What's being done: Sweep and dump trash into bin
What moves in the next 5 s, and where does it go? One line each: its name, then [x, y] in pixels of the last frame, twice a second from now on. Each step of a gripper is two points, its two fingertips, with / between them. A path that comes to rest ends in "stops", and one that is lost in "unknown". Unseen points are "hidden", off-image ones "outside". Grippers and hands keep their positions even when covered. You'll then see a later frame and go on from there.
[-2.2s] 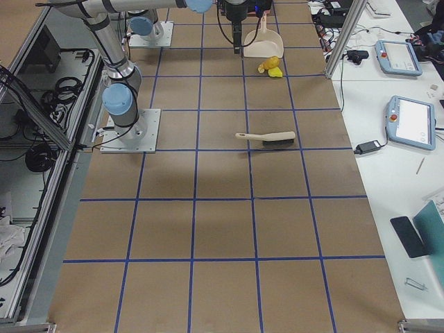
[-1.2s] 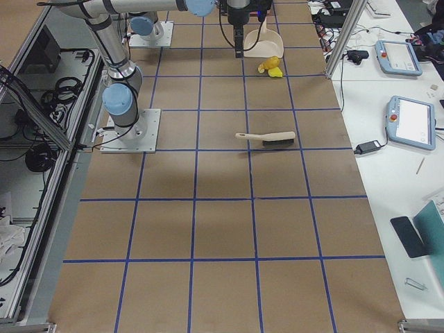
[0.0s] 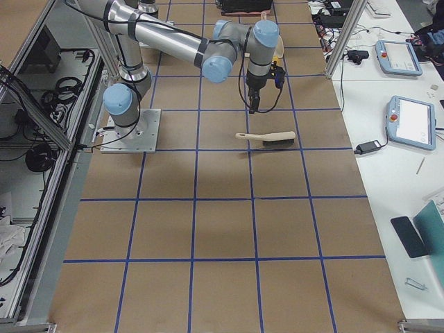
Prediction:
cream hand brush with black bristles: [269, 138] [269, 138] [269, 138] [269, 138] [269, 138] [269, 138] [269, 137] [269, 134] [270, 129] [270, 123] [269, 112]
robot's left gripper: outside [265, 4]/[251, 5] [268, 12]/[254, 12] [271, 17]/[257, 17] [269, 20]/[255, 20] [267, 22]/[256, 22] [264, 23]/[259, 23] [265, 22]/[260, 22] stops
robot's right gripper: [250, 96]/[251, 112] [253, 110]/[254, 126] [251, 121]/[253, 136] [248, 125]/[250, 140] [245, 132]/[246, 145] [246, 134]/[246, 145] [248, 134]/[249, 143] [249, 132]/[250, 141] [249, 135]/[249, 139] [250, 127]/[250, 132] [250, 105]/[251, 109]

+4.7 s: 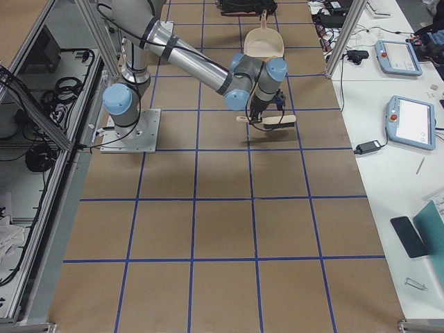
cream hand brush with black bristles: [270, 121] [268, 107] [267, 93] [266, 79] [264, 76] [263, 71] [263, 64] [263, 57] [263, 52] [262, 48] [262, 45]
yellow sponge piece: hidden hidden hidden [275, 71] [275, 70] [274, 66] [274, 59] [273, 51] [273, 47] [273, 43] [273, 41]
orange-yellow toy potato: hidden hidden hidden [271, 62] [272, 62] [272, 60] [272, 54] [272, 48] [272, 44] [271, 40] [271, 37]
robot's right gripper: [250, 120]/[251, 125] [250, 95]/[250, 99] [248, 82]/[247, 86] [249, 74]/[248, 78] [248, 72]/[247, 75] [246, 67]/[245, 71] [247, 59]/[246, 62] [247, 51]/[245, 54] [247, 45]/[246, 48] [246, 38]/[245, 41] [246, 38]/[245, 42]

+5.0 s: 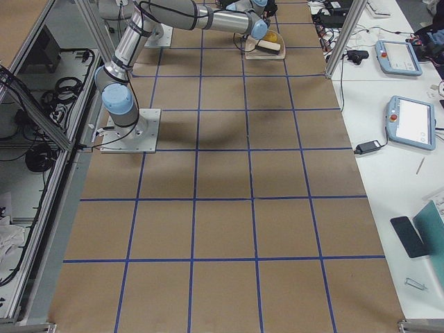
cream hand brush with black bristles: [262, 44] [264, 50] [267, 59] [272, 74] [273, 95] [271, 117] [271, 129] [271, 133] [271, 137] stops
beige dustpan: [265, 42] [266, 42] [268, 40] [271, 32] [270, 20] [268, 7] [260, 1] hidden hidden hidden hidden
yellow sponge piece: [273, 40] [274, 44] [276, 44] [282, 38] [281, 25] [277, 10] [269, 0] hidden hidden hidden hidden
orange-yellow toy potato: [271, 37] [271, 38] [271, 38] hidden hidden [268, 1] hidden hidden hidden hidden hidden
small bread piece: hidden hidden [260, 45] hidden hidden [259, 5] hidden hidden hidden hidden hidden
robot's left gripper: [266, 22]/[261, 22] [266, 22]/[261, 22] [266, 21]/[261, 21] [267, 16]/[262, 17] [268, 3]/[263, 3] outside outside outside outside outside outside
robot's right gripper: [246, 38]/[245, 41] [248, 43]/[246, 46] [252, 51]/[251, 54] [257, 66]/[256, 70] [254, 94]/[254, 98] [251, 116]/[251, 120] [251, 127]/[251, 131] [252, 133]/[252, 137] stops

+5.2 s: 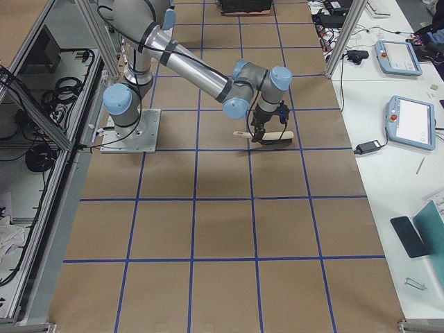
robot's right gripper: [252, 127]/[253, 141] [256, 114]/[256, 130] [260, 95]/[257, 109] [259, 88]/[256, 102] [261, 75]/[258, 90] [260, 65]/[258, 80] [256, 65]/[254, 80] [253, 57]/[253, 72] [251, 55]/[251, 69] [247, 52]/[248, 66] [247, 53]/[248, 67]

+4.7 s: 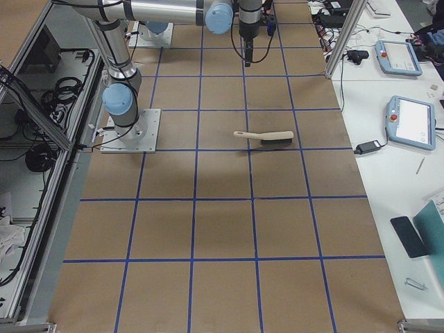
beige dustpan: hidden hidden [271, 24] [269, 32] [267, 39] stops
robot's left gripper: outside outside [271, 7]/[266, 7] [269, 17]/[264, 17] [267, 20]/[262, 20] [267, 21]/[260, 20] [274, 11]/[261, 12] outside outside outside outside

